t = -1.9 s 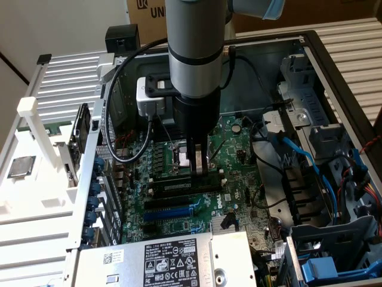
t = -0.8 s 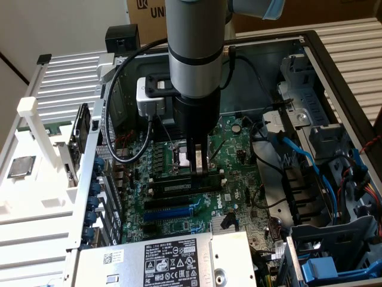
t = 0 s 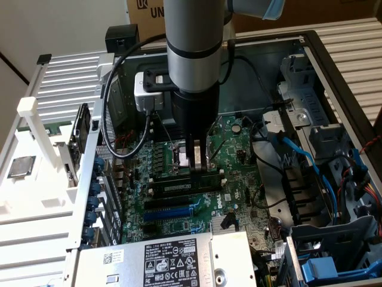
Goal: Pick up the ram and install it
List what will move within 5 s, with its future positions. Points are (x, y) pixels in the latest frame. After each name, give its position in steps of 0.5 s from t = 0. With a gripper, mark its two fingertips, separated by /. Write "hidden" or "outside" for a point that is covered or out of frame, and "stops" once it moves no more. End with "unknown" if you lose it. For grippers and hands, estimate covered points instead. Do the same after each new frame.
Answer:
black robot gripper: (196, 182)/(196, 176) (195, 181)/(195, 174) (195, 179)/(194, 173) (195, 179)/(194, 173) (195, 179)/(194, 173) (195, 178)/(194, 174) (194, 177)/(194, 175) (193, 177)/(193, 175) (191, 176)/(191, 174) stops

